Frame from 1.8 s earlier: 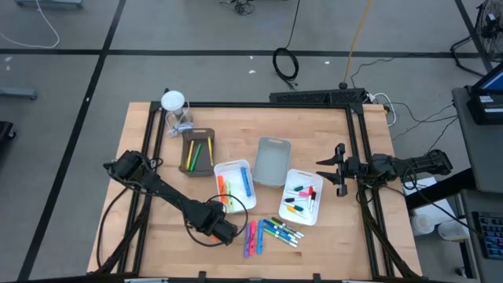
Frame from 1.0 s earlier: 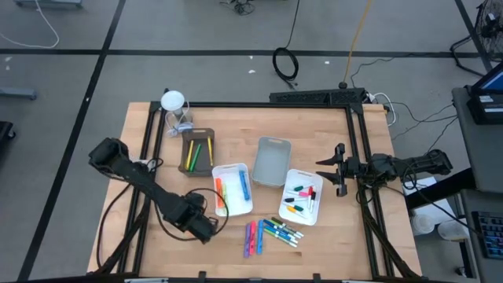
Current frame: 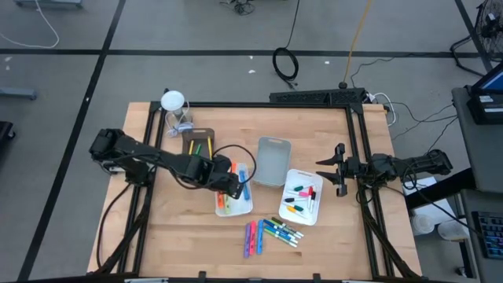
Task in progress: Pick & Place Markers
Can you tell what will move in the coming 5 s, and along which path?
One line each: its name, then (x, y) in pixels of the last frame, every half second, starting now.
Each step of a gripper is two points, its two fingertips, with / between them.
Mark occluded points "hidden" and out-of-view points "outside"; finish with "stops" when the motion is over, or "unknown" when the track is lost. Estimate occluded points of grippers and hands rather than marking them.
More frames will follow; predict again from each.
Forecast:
orange marker: (232, 175) hidden (233, 189) stops
robot's left gripper: (226, 181)/(232, 184) (227, 178)/(235, 185) (242, 176)/(245, 184) (218, 163)/(219, 170) (198, 158)/(198, 163) stops
robot's right gripper: (316, 172)/(316, 164) (316, 172)/(316, 164) (316, 172)/(316, 164) (316, 172)/(316, 164) (319, 171)/(318, 165) (321, 169)/(319, 164) (338, 183)/(331, 177) (282, 253)/(280, 243) (281, 251)/(283, 242) (289, 245)/(290, 238) (288, 245)/(289, 240)

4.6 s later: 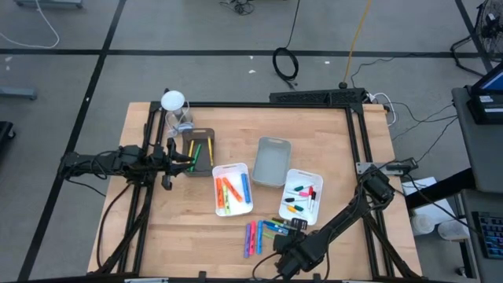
light green and white marker: (280, 240) (278, 240) (277, 240) (275, 241) hidden hidden hidden hidden (277, 170) stops
robot's right gripper: (288, 246)/(290, 238) (288, 244)/(288, 241) (288, 243)/(288, 243) (285, 245)/(285, 245) (275, 201)/(276, 201) (283, 165)/(283, 164) (279, 164)/(280, 163) (272, 170)/(276, 167) (260, 242)/(259, 237) (271, 267)/(269, 255) (279, 243)/(279, 233)

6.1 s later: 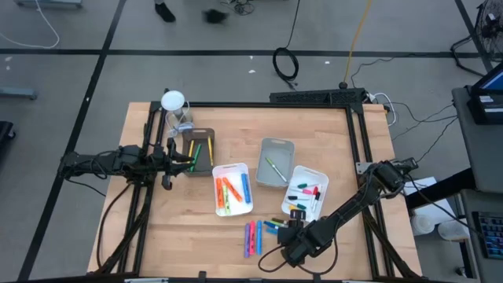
light blue and white marker: (283, 235) (282, 236) (281, 233) (284, 229) (283, 231) (283, 233) (283, 233) (283, 232) (278, 216) (270, 190) (266, 168)
robot's right gripper: (287, 240)/(288, 231) (287, 240)/(288, 231) (286, 235)/(287, 225) (281, 236)/(282, 226) (281, 236)/(282, 227) (282, 235)/(282, 226) (284, 236)/(285, 228) (286, 232)/(286, 231) (283, 235)/(283, 234) (266, 218)/(266, 217) (267, 161)/(267, 161)

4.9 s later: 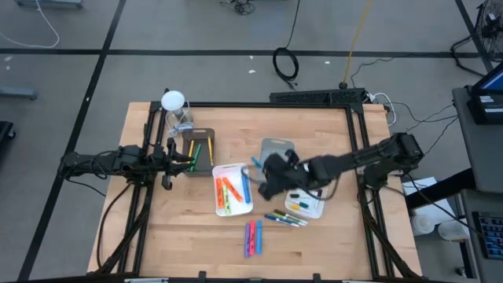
light blue and white marker: (264, 169) (271, 166) (274, 169) stops
white plastic tray: (307, 191) (307, 191) (307, 191) (307, 191) (307, 191) (307, 191) (307, 191) (308, 188) (310, 182) stops
robot's right gripper: (263, 170)/(264, 169) (273, 160)/(274, 159) (270, 163)/(273, 161) (253, 184)/(254, 181) (267, 267)/(264, 262) (277, 250)/(277, 241) (294, 239)/(294, 232) (299, 230)/(300, 222) (300, 221)/(301, 214) (302, 228)/(302, 221) (300, 227)/(301, 221)

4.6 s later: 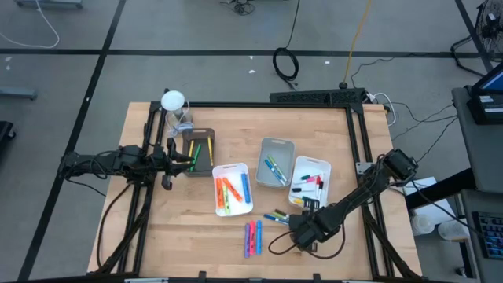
dark green and white marker: (291, 217) (291, 215) (292, 213) (290, 211) (283, 210) (276, 200) (268, 164) (272, 168) (272, 173) stops
robot's right gripper: (302, 229)/(303, 223) (298, 224)/(299, 219) (299, 217)/(300, 212) (299, 216)/(300, 213) (296, 217)/(296, 216) (278, 206)/(279, 206) (272, 165)/(272, 165) (276, 167)/(278, 166) (276, 170)/(280, 167) (263, 225)/(261, 218) (277, 231)/(277, 224)

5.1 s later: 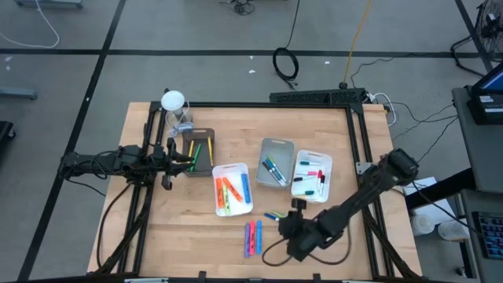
olive green and white marker: (288, 219) (288, 219) hidden hidden hidden (281, 213) (276, 197) (267, 169) hidden (274, 166) (275, 168)
robot's right gripper: (281, 227)/(282, 220) (281, 217)/(282, 211) (282, 215)/(283, 209) (283, 215)/(284, 210) (284, 213)/(284, 212) (274, 214)/(274, 213) (267, 207)/(268, 206) (261, 166)/(262, 166) (267, 153)/(269, 152) (268, 155)/(271, 153) (255, 168)/(258, 164)

